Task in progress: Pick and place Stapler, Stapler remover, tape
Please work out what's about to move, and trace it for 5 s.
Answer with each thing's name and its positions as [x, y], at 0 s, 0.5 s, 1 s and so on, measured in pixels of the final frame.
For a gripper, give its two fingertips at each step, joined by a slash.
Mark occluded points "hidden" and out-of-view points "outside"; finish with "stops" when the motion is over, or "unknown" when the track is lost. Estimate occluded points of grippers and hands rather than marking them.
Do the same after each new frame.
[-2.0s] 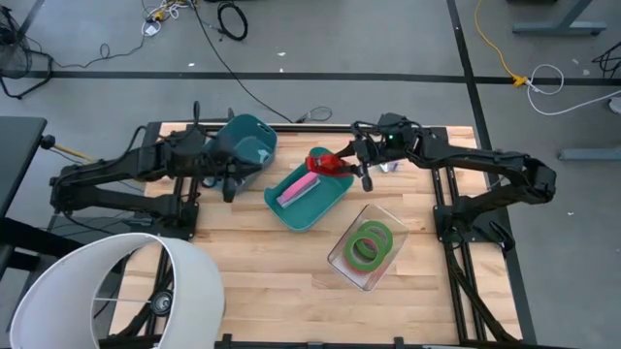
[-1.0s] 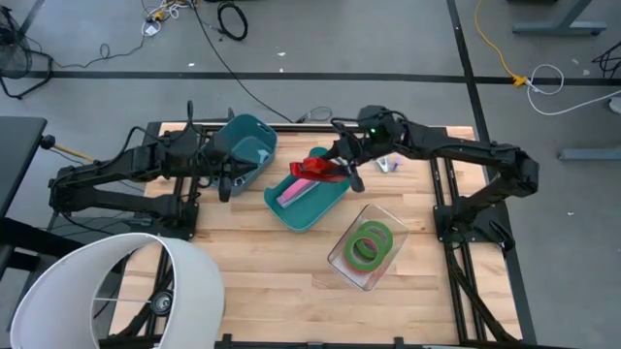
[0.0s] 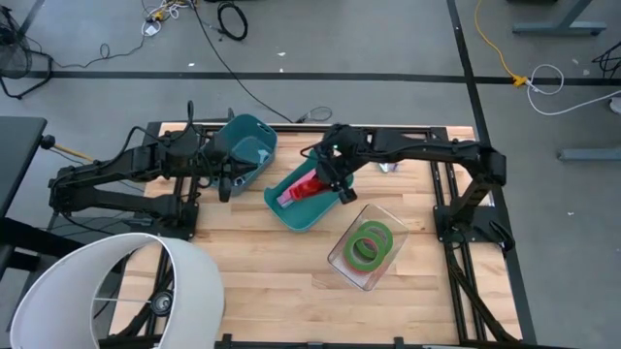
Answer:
red stapler: [312, 187] [314, 193] [315, 197] [316, 200] [318, 202] stops
robot's right gripper: [319, 191]/[315, 183] [318, 198]/[314, 191] [320, 198]/[315, 192] [321, 203]/[316, 197] [322, 204]/[314, 194] [319, 200]/[311, 188] [326, 182]/[320, 168] [338, 166]/[335, 151] [349, 168]/[347, 155] [363, 175]/[364, 164] [378, 152]/[384, 141]

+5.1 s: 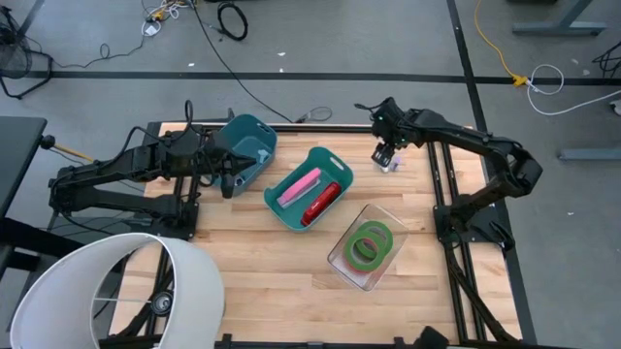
robot's right gripper: [381, 149]/[388, 139] [391, 152]/[402, 145] [396, 150]/[409, 146] [391, 151]/[406, 149] [389, 158]/[407, 156] [390, 164]/[408, 164] [390, 163]/[406, 163] [392, 163]/[403, 163] stops

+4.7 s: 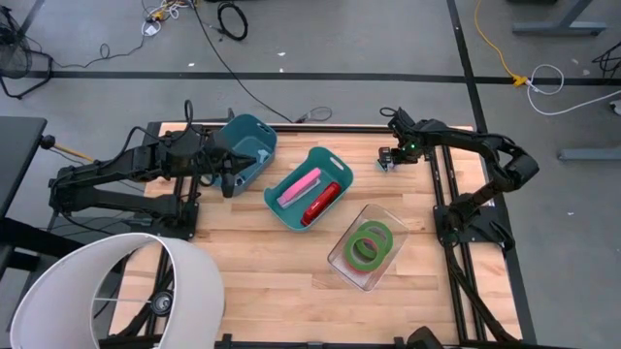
robot's right gripper: [395, 163]/[400, 163] [394, 162]/[399, 162] [396, 153]/[400, 153] [395, 154]/[401, 154] [393, 159]/[404, 158] [395, 158]/[403, 158] [395, 159]/[403, 159] [391, 158]/[399, 154] [386, 149]/[395, 143] [387, 161]/[399, 153] [387, 167]/[397, 161]

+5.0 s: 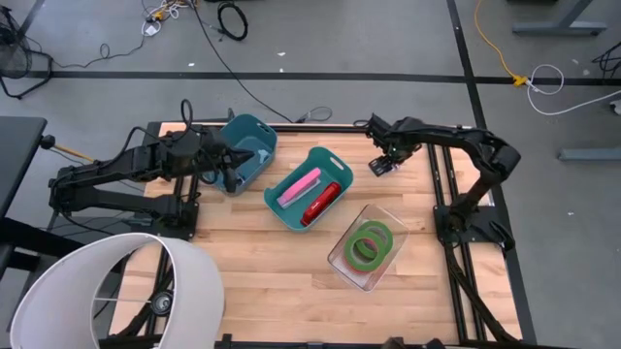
purple staple remover: [392, 164] [392, 164] [392, 164] [392, 164] [392, 164] [391, 160] [387, 151] [369, 134] [351, 129] [344, 137] [345, 147]
robot's left gripper: [253, 153]/[254, 154] [253, 153]/[254, 154] [253, 153]/[254, 154] [253, 153]/[254, 154] [253, 153]/[254, 154] [253, 153]/[254, 154] [253, 153]/[254, 154] [254, 151]/[254, 152] [255, 147]/[256, 148] [274, 143]/[275, 145] [299, 140]/[304, 151]
robot's right gripper: [387, 167]/[397, 161] [386, 170]/[395, 164] [385, 169]/[392, 165] [387, 168]/[390, 166] [388, 167]/[389, 167] [390, 165]/[390, 165] [392, 153]/[392, 153] [372, 134]/[373, 134] [353, 134]/[353, 134] [348, 139]/[348, 139] [351, 152]/[351, 152]

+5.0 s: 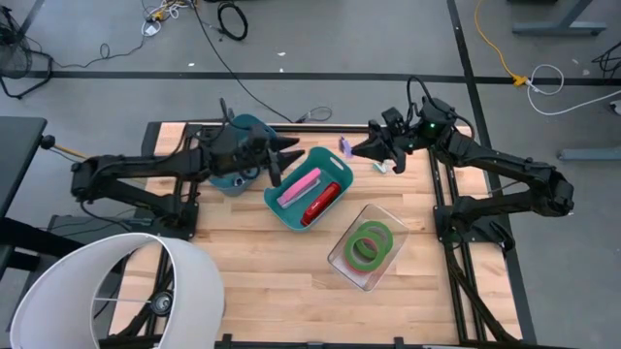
purple staple remover: [345, 147] [350, 164] [339, 172] [339, 172] [340, 172] [340, 173] [341, 174] [341, 174] [342, 174] [342, 173] [338, 165]
robot's left gripper: [299, 140]/[304, 151] [308, 140]/[311, 154] [309, 144]/[310, 159] [321, 153]/[319, 167] [341, 158]/[336, 172] [341, 165]/[336, 177] [340, 167]/[337, 175] [340, 168]/[338, 174] [339, 169]/[338, 173] [339, 169]/[338, 172] [336, 161]/[335, 164]
robot's right gripper: [351, 152]/[351, 152] [357, 166]/[357, 166] [347, 175]/[347, 175] [347, 176]/[347, 176] [347, 176]/[347, 176] [348, 176]/[348, 176] [348, 176]/[348, 176] [348, 176]/[348, 176] [348, 177]/[348, 177] [351, 177]/[346, 174] [357, 164]/[349, 160]

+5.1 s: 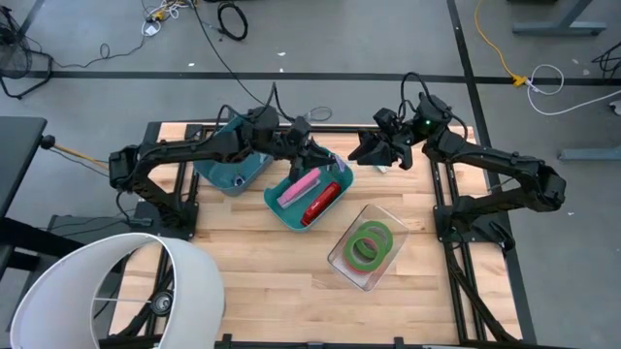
purple staple remover: [337, 163] [324, 163] [305, 159] hidden hidden hidden hidden hidden [232, 158] stops
robot's left gripper: [335, 159]/[334, 162] [325, 159]/[325, 161] [311, 162]/[312, 164] [277, 149]/[278, 151] [252, 156]/[254, 158] [238, 162]/[240, 164] [230, 166]/[233, 168] [226, 161]/[234, 167] [235, 151]/[247, 159] [248, 142]/[260, 151] [248, 142]/[260, 151]
robot's right gripper: [357, 162]/[350, 159] [355, 156]/[349, 153] [354, 157]/[349, 154] [354, 157]/[349, 154] [348, 149]/[345, 145] [347, 146]/[344, 143] [347, 146]/[344, 143] [347, 146]/[344, 143] [346, 146]/[344, 143] [346, 142]/[347, 139] [376, 133]/[381, 129]

